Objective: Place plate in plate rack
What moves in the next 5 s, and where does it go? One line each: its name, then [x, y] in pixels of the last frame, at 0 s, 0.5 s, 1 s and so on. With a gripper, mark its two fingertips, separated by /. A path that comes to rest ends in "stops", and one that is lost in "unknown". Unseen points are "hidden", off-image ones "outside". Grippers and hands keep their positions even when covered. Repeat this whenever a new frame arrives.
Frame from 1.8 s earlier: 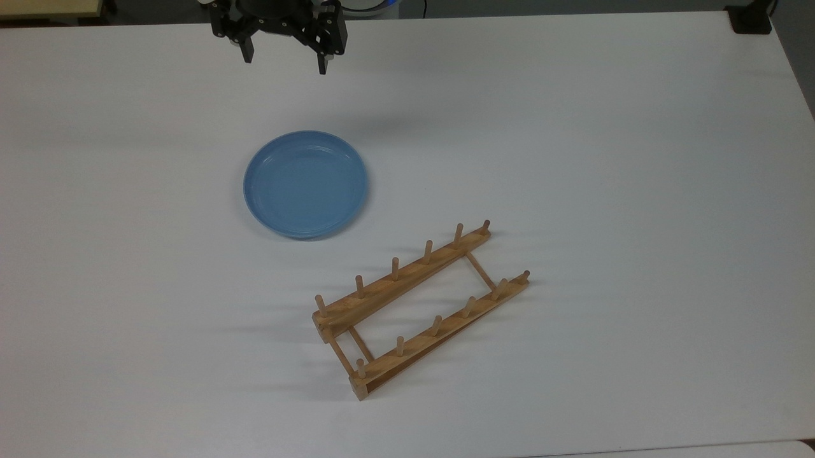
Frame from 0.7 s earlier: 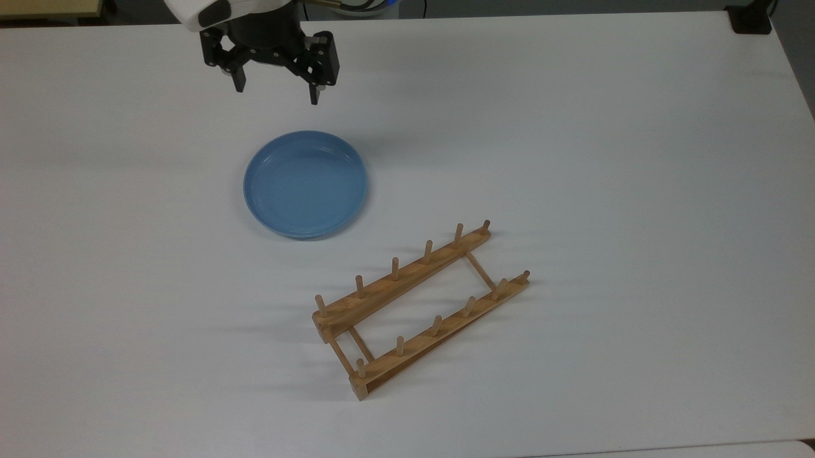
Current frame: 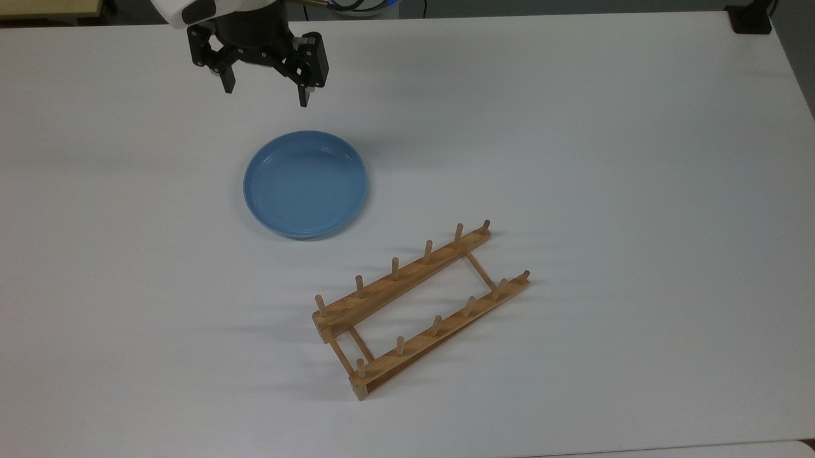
blue plate: [306, 184] [306, 184] [306, 184] [306, 184] [309, 184] [314, 188] [316, 192] [303, 185] [268, 137] [254, 135] [256, 151]
gripper: [235, 88]/[302, 101] [202, 96]/[271, 109] [202, 135]/[262, 145] [203, 155]/[247, 156] [239, 187]/[280, 186] [254, 191]/[265, 190] [256, 190]/[259, 190] [247, 188]/[249, 188] [199, 140]/[202, 140] [149, 94]/[153, 94] [164, 110]/[168, 111]

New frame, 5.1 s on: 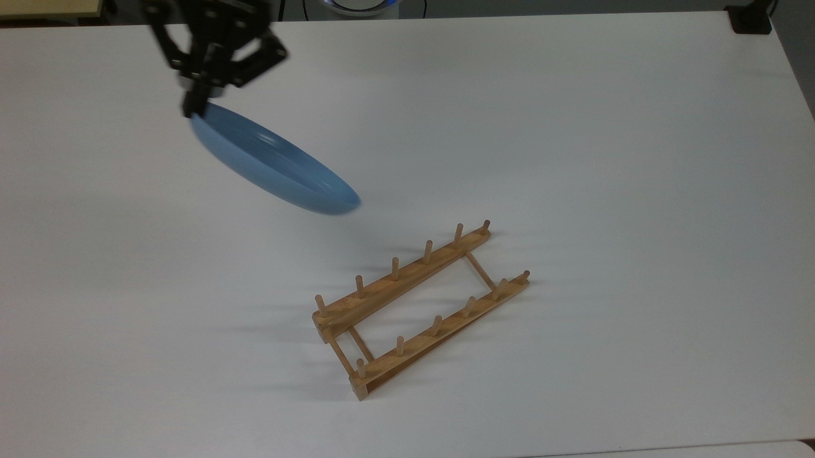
blue plate: [274, 159] [332, 225] [354, 246] [349, 247] [345, 232] [342, 232] [352, 246] [366, 258] [381, 273] [391, 287] [393, 299]
gripper: [191, 115]/[195, 116] [278, 189]/[281, 190] [303, 220]/[306, 221] [308, 210]/[310, 211] [309, 190]/[311, 191] [305, 185]/[308, 187] [323, 209]/[324, 210] [338, 221]/[340, 223] [353, 238]/[354, 239] [365, 247]/[379, 256] [375, 217]/[425, 260]

